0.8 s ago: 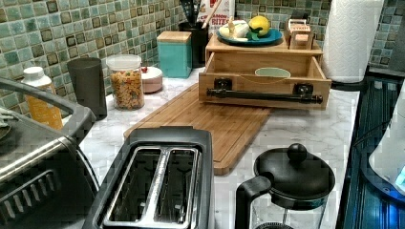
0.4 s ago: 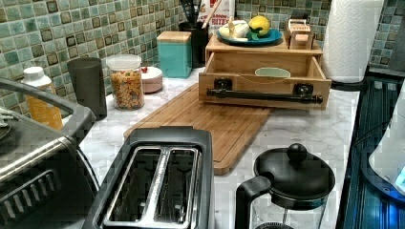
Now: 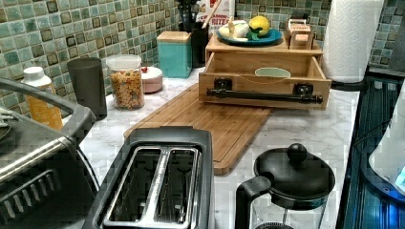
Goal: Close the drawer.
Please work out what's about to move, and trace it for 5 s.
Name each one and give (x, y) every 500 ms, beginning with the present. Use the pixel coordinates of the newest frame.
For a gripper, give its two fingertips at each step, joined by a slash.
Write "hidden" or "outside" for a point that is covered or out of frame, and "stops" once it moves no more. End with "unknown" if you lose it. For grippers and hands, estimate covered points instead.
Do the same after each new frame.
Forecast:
wooden drawer with black handle: (264, 82) (264, 82) (264, 82) (264, 82) (264, 82) (264, 82) (264, 82) (265, 81) (264, 77) (264, 72) (263, 69)
black robot gripper: (189, 35)/(189, 32) (200, 55)/(200, 52) (224, 77)/(224, 74) (238, 89)/(237, 86) (252, 101)/(252, 97) (261, 109)/(261, 106) (263, 115)/(263, 111) (276, 123)/(276, 119) (277, 117)/(276, 113) (273, 107)/(273, 104) (278, 93)/(278, 90)

